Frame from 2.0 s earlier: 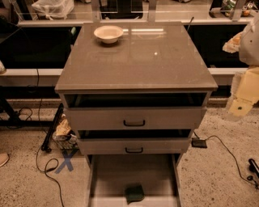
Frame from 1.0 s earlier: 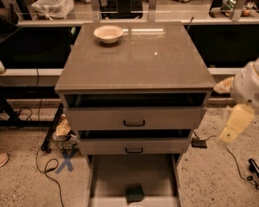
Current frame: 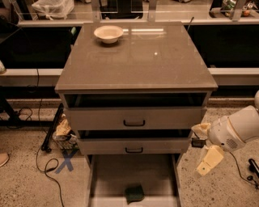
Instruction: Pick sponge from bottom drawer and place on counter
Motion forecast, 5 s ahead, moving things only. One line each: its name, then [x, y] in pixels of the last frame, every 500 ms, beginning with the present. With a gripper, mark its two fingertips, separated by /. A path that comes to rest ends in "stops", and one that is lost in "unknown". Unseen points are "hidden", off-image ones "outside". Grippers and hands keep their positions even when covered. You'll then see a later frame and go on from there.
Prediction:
robot gripper: [192, 128]/[197, 176] [188, 135]/[192, 182] [184, 142]/[188, 187] [177, 151]/[179, 194] [175, 154]/[177, 197] [171, 159]/[172, 201] [163, 163]/[163, 202] [162, 165]/[162, 205] [157, 165]/[156, 203] [150, 164]/[145, 201] [145, 166]/[138, 201]

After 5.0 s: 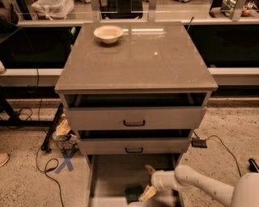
green and yellow sponge: [134, 194] [134, 194] [134, 194] [134, 194] [134, 194] [135, 193] [136, 188] [139, 187] [146, 186] [153, 186] [156, 186]
robot gripper: [145, 166]/[138, 201] [143, 167]/[135, 201] [141, 167]/[132, 201] [139, 169]/[131, 203] [138, 172]/[130, 203] [137, 175]/[130, 201] [134, 180]/[128, 195] [138, 178]/[132, 193] [144, 177]/[141, 193] [151, 177]/[149, 192] [154, 176]/[152, 192]

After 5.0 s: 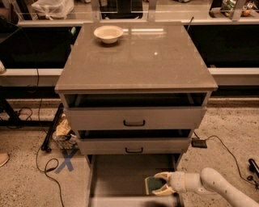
green and yellow sponge: [156, 186] [159, 181] [164, 177] [170, 172] [169, 164] [171, 149] [172, 139] [172, 121] [178, 86] [177, 55] [170, 44]
robot gripper: [154, 176]/[152, 192] [156, 171]/[156, 189] [160, 166]/[161, 187] [165, 159]/[166, 182] [164, 152]/[166, 174] [167, 136]/[168, 159] [168, 125]/[169, 150] [168, 107]/[169, 131] [175, 71]/[174, 98] [175, 41]/[169, 67] [166, 30]/[161, 55]

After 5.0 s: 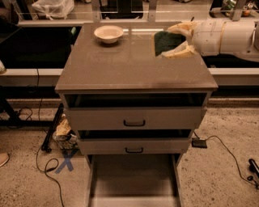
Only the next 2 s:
green and yellow sponge: [170, 44] [153, 40] [136, 43] [133, 46] [134, 46]
robot gripper: [166, 30]/[161, 55] [150, 28]/[145, 50] [136, 32]/[131, 51] [135, 38]/[127, 54] [138, 39]/[129, 53]

